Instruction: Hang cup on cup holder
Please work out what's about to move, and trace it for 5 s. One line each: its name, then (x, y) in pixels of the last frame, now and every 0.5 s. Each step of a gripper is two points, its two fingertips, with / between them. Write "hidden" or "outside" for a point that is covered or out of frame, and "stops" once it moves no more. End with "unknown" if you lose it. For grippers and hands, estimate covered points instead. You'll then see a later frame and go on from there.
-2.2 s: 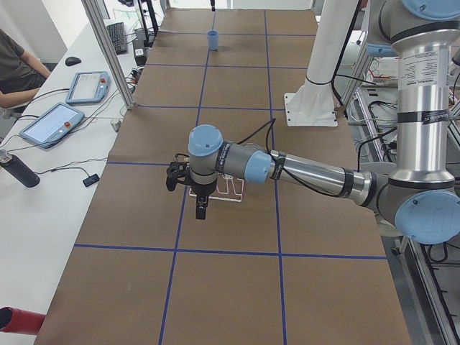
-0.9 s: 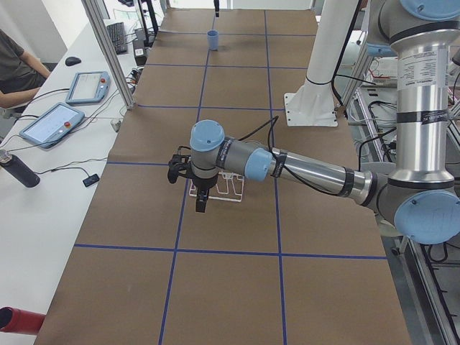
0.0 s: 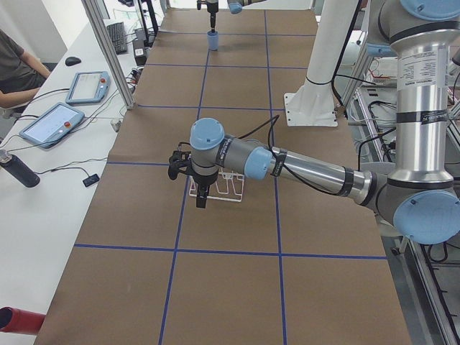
light blue cup: (213, 40) (213, 40) (213, 40) (210, 35) (209, 36) (208, 40) (207, 43) (212, 44) (217, 45) (224, 41) (229, 38)
robot's left gripper: (202, 204)/(206, 182) (201, 206)/(206, 183) (202, 207)/(206, 184) (200, 203)/(204, 180) (188, 174)/(192, 152) (187, 148)/(190, 127) (189, 137)/(191, 116) (194, 116)/(192, 95) (203, 98)/(200, 77) (216, 76)/(212, 56) (224, 63)/(218, 44)
robot's right gripper: (214, 35)/(214, 29) (213, 40)/(214, 34) (213, 39)/(213, 38) (211, 32)/(211, 32) (210, 33)/(210, 32) (212, 32)/(212, 33) (211, 43)/(211, 44) (214, 51)/(214, 52) (222, 50)/(222, 50) (229, 48)/(230, 49) (234, 43)/(235, 44)

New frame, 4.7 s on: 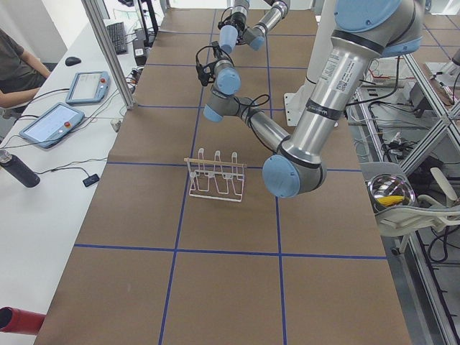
light blue cup: (228, 39) (230, 37) (233, 35) (235, 34) (236, 34) (236, 34) (227, 40) (216, 48) (205, 56) (196, 80) (186, 104)
robot's left gripper: (221, 68)/(215, 48) (228, 60)/(222, 41) (232, 56)/(226, 37) (236, 54)/(229, 35) (239, 52)/(232, 34) (238, 50)/(232, 34) (238, 49)/(232, 35) (230, 51)/(225, 37) (200, 77)/(198, 60) (177, 109)/(178, 91) (169, 133)/(170, 115)
robot's right gripper: (232, 46)/(233, 46) (236, 42)/(237, 43) (239, 43)/(240, 44) (240, 43)/(240, 44) (240, 44)/(241, 45) (241, 44)/(242, 45) (237, 37)/(245, 48) (229, 26)/(237, 43) (221, 31)/(222, 43) (208, 25)/(206, 30) (201, 17)/(199, 15)

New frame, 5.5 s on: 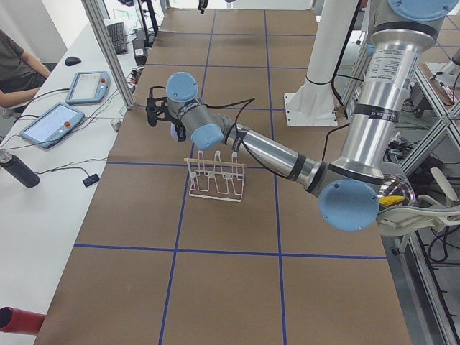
light blue cup: (178, 127) (179, 135) (187, 137) (195, 137) (199, 138) (198, 140) (201, 144) (202, 149) (203, 155) (203, 159) (203, 159)
robot's left gripper: (183, 135)/(182, 118) (179, 139)/(183, 124) (178, 146)/(184, 133) (191, 140)/(196, 128) (195, 140)/(200, 128) (194, 141)/(198, 130) (197, 144)/(201, 133) (197, 152)/(201, 140) (198, 155)/(202, 143) (197, 153)/(203, 138) (191, 150)/(198, 134)
robot's right gripper: (202, 17)/(199, 14) (201, 19)/(199, 14) (203, 20)/(201, 15) (205, 18)/(203, 13) (207, 10)/(205, 6) stops

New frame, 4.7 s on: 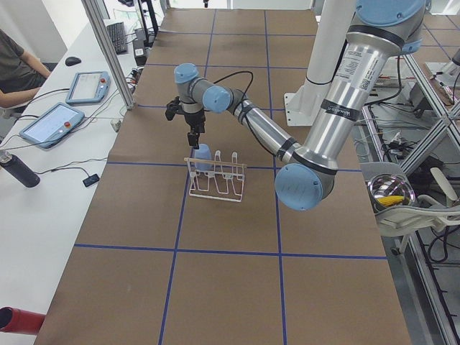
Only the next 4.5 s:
robot's left gripper: (197, 149)/(202, 134) (184, 168)/(193, 151) (186, 198)/(193, 178) (179, 200)/(186, 180) (176, 203)/(184, 182) (177, 200)/(185, 179) (180, 203)/(187, 182) (180, 201)/(188, 180) (178, 201)/(188, 181) (177, 203)/(188, 184)
robot's right gripper: (206, 11)/(205, 6) (206, 12)/(204, 7) (208, 8)/(207, 3) (216, 9)/(216, 3) (219, 11)/(218, 5) (223, 15)/(221, 9) stops

